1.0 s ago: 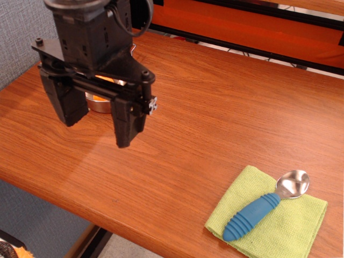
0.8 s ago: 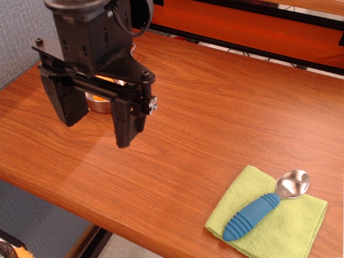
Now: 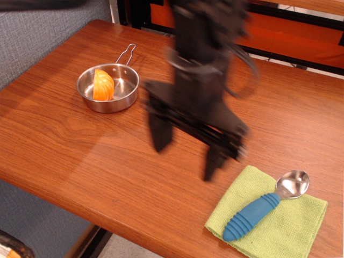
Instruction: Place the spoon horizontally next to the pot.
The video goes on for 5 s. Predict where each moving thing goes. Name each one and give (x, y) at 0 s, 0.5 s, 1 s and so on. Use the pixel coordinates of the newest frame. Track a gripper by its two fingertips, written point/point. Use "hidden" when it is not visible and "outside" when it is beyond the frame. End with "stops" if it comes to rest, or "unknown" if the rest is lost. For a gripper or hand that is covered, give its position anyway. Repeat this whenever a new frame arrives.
metal spoon with blue handle: (266, 205) (266, 205) (266, 205) (266, 205) (266, 205) (265, 202) (264, 188) (255, 152) (235, 125) (228, 109) (223, 94)
black two-finger gripper: (162, 148)/(210, 178) (208, 173)/(251, 206) (233, 192)/(273, 225) (241, 199)/(278, 230) (246, 205)/(271, 226) (247, 203)/(268, 222) (245, 189)/(267, 207) (238, 151)/(255, 168) (221, 120)/(230, 134) (216, 104)/(219, 115) (214, 90)/(214, 100)

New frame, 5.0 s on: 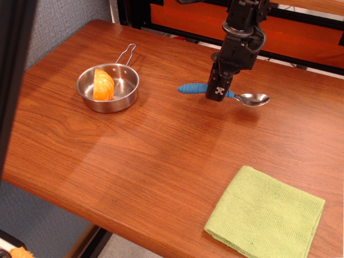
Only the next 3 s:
metal spoon with blue handle: (223, 94) (215, 96) stops
black two-finger gripper: (214, 90)/(214, 100) (206, 93)/(206, 102) (207, 96)/(206, 105) (195, 83)/(199, 102) (183, 73)/(198, 92) (126, 92)/(154, 103) (69, 111)/(105, 113)

